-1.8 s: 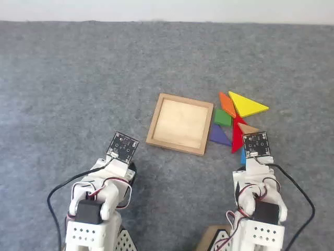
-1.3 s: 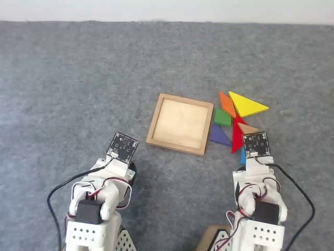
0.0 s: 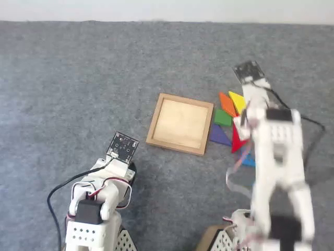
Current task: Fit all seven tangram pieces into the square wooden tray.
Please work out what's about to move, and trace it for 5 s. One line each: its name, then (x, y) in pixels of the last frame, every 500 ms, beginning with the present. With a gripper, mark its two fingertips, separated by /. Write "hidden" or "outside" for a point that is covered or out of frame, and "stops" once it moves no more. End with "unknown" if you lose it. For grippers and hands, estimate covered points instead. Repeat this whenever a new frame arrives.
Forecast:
large red triangle: (240, 134) (240, 134) (248, 138) (247, 138) (246, 138) (244, 142) (242, 148) (241, 147) (239, 146) (238, 145) (225, 136)
small blue triangle: (247, 158) hidden (249, 161) (249, 161) (249, 161) (249, 163) (250, 166) stops
right gripper: (249, 127)/(254, 125) (228, 127)/(234, 126) (245, 130)/(253, 130) (242, 130)/(253, 130) (240, 131)/(252, 131) (241, 130)/(255, 130) (246, 128)/(262, 129) (241, 132)/(255, 133) (235, 136)/(248, 137) (234, 137)/(245, 138) (222, 129)/(231, 130)

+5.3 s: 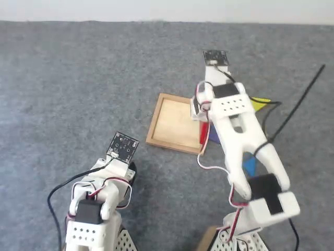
large red triangle: (206, 124) (194, 123) (182, 121) (173, 121) (170, 121) (167, 122) (165, 122) (165, 122) (165, 122) (164, 122) (160, 121)
right gripper: (202, 117)/(212, 118) (190, 116)/(199, 116) (177, 114)/(187, 115) (168, 114)/(179, 115) (166, 115)/(177, 116) (162, 115)/(174, 116) (162, 116)/(174, 117) (173, 120)/(181, 120) (178, 121)/(185, 122) (176, 122)/(183, 122) (176, 125)/(182, 125)

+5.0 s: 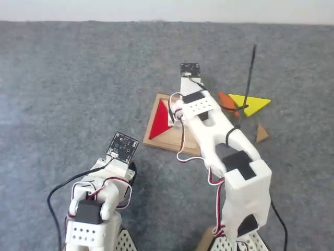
square wooden tray: (177, 124) (172, 125) (176, 128) (186, 135) (189, 138) stops
large red triangle: (161, 121) (155, 121) (160, 125) (170, 137) (173, 140) stops
orange parallelogram: (228, 105) (228, 105) (228, 105) hidden (228, 105) (228, 105) (228, 104) (228, 104) (228, 103) (226, 102) (222, 97)
right gripper: (176, 125)/(182, 125) (175, 131)/(181, 131) (191, 141)/(197, 140) (207, 136)/(213, 134) (237, 125)/(244, 122) (246, 117)/(255, 109) (245, 113)/(257, 102) (247, 116)/(257, 104) (243, 117)/(253, 106) (235, 118)/(247, 108) (232, 114)/(247, 107)

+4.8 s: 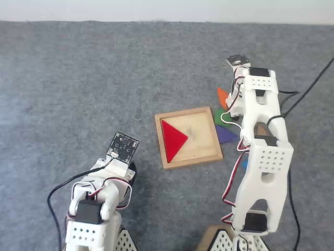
large yellow triangle: hidden hidden (241, 99) (244, 104) (245, 107) (250, 112) (262, 120) (281, 113) hidden (295, 122) (290, 120)
orange parallelogram: (224, 100) (219, 92) (216, 87) stops
right gripper: (233, 116)/(248, 109) (228, 110)/(245, 103) (226, 107)/(245, 101) (229, 109)/(247, 104) (230, 111)/(249, 105) (235, 114)/(254, 108) (246, 120)/(266, 113) (257, 107)/(279, 100) (269, 108)/(292, 102) (279, 120)/(300, 115) (274, 118)/(295, 112)

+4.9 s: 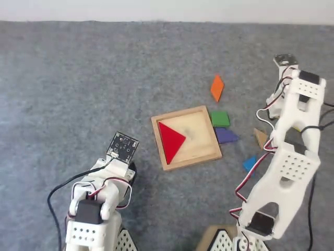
large yellow triangle: (290, 120) hidden hidden (288, 123) (289, 131) (290, 150) (290, 155) (292, 157) stops
right gripper: (273, 119)/(295, 113) (274, 118)/(295, 110) (275, 119)/(295, 111) (276, 121)/(295, 112) (276, 128)/(295, 120) (289, 137)/(306, 128) (289, 154)/(305, 142) (286, 159)/(302, 148) (282, 162)/(299, 150) (278, 164)/(296, 152) (278, 165)/(295, 154)

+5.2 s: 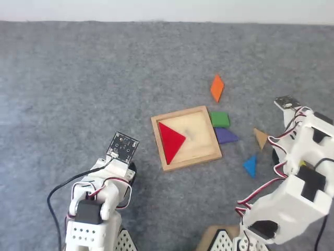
large yellow triangle: (293, 158) hidden (249, 127) (203, 110) (185, 118) (184, 121) (182, 124) stops
right gripper: (280, 165)/(294, 154) (273, 164)/(287, 153) (242, 138)/(254, 127) (204, 123)/(214, 110) (188, 129)/(193, 114) (186, 131)/(189, 115) (184, 134)/(185, 117) (191, 130)/(193, 115) (199, 124)/(204, 112) (201, 127)/(205, 119) (197, 127)/(200, 120)

